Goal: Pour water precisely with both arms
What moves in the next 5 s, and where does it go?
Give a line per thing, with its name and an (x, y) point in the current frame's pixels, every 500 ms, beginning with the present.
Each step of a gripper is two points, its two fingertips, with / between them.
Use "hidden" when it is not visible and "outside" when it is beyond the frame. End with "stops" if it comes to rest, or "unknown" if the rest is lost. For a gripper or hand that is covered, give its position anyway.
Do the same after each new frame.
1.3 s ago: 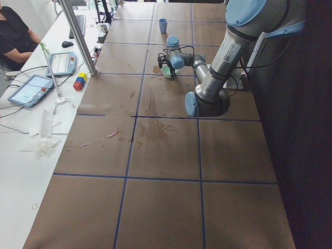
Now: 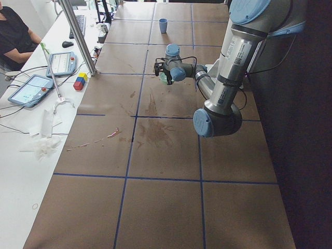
light green bowl: (166, 77) (163, 89) (160, 98) hidden hidden hidden hidden hidden hidden (161, 142) (161, 142)
robot's left gripper: (169, 84)/(169, 83) (165, 95)/(165, 94) (162, 108)/(162, 108) (161, 121)/(161, 121) (160, 134)/(160, 133) (159, 146)/(159, 145) (160, 149)/(160, 149) (160, 152)/(160, 150) (158, 154)/(159, 145) (148, 147)/(151, 132) (144, 152)/(148, 136)

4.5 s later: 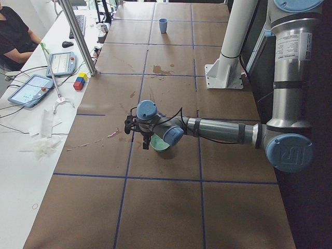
robot's left gripper: (148, 147)/(150, 131) (144, 153)/(148, 137) (146, 166)/(153, 149) (161, 181)/(165, 162) (169, 184)/(172, 165) (168, 182)/(171, 163) (168, 181)/(171, 161) (166, 178)/(169, 159) (164, 176)/(167, 157) (162, 176)/(166, 157) (160, 178)/(165, 159)
robot's right gripper: outside outside outside outside outside stops

